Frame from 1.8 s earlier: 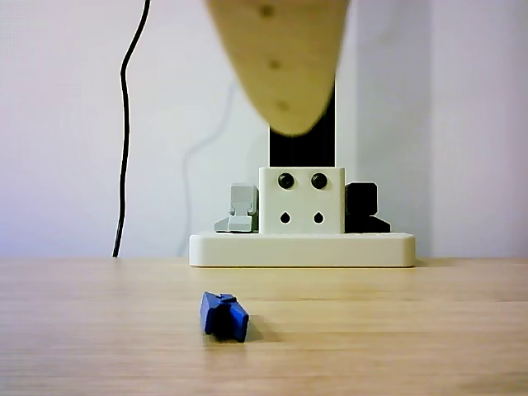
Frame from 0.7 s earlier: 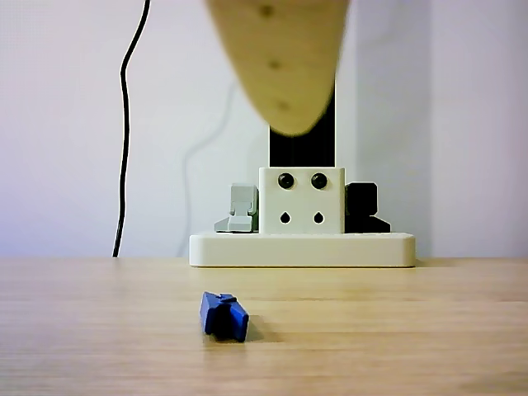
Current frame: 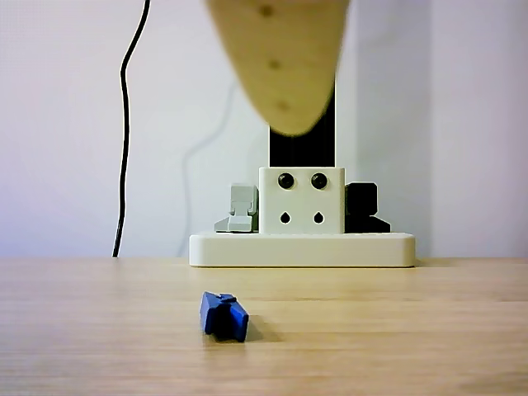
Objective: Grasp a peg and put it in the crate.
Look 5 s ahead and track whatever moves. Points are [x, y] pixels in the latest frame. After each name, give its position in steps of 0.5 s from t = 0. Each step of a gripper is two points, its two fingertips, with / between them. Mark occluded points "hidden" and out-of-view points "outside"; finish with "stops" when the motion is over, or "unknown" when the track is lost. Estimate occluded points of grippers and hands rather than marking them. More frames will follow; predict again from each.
blue clothes peg: [224, 317] [224, 317] [224, 317] [224, 317] [227, 317] [239, 317] [273, 317] [292, 316] [311, 315] [326, 315] [341, 316]
gripper: [292, 132]/[294, 133] [292, 132]/[294, 133] [292, 132]/[294, 133] [292, 132]/[294, 133] [292, 132]/[294, 133] [295, 110]/[298, 112] [307, 31]/[315, 38] [307, 85]/[324, 96] [302, 137]/[332, 150] [276, 181]/[332, 188] [249, 224]/[332, 226]

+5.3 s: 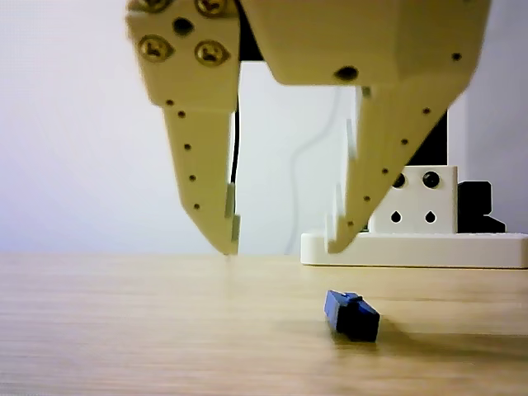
blue clothes peg: [351, 316] [288, 314] [281, 314] [289, 314] [297, 314] [297, 314] [297, 314] [307, 309] [308, 263] hidden [306, 55]
gripper: [232, 253]/[332, 252] [235, 287]/[330, 286] [235, 289]/[330, 289] [235, 296]/[330, 295] [234, 311]/[331, 309] [233, 332]/[332, 331] [240, 323]/[332, 322] [279, 312]/[332, 315] [285, 261]/[332, 263] outside [283, 63]/[329, 64]

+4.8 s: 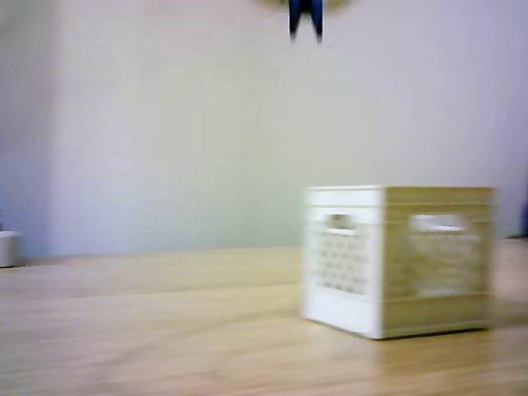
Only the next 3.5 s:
blue clothes peg: [306, 7] [305, 110] [304, 114] [307, 241] hidden hidden hidden hidden
gripper: [284, 7]/[329, 8] [283, 127]/[328, 129] [281, 131]/[327, 133] [300, 125]/[328, 129] outside outside outside [299, 122]/[301, 123]

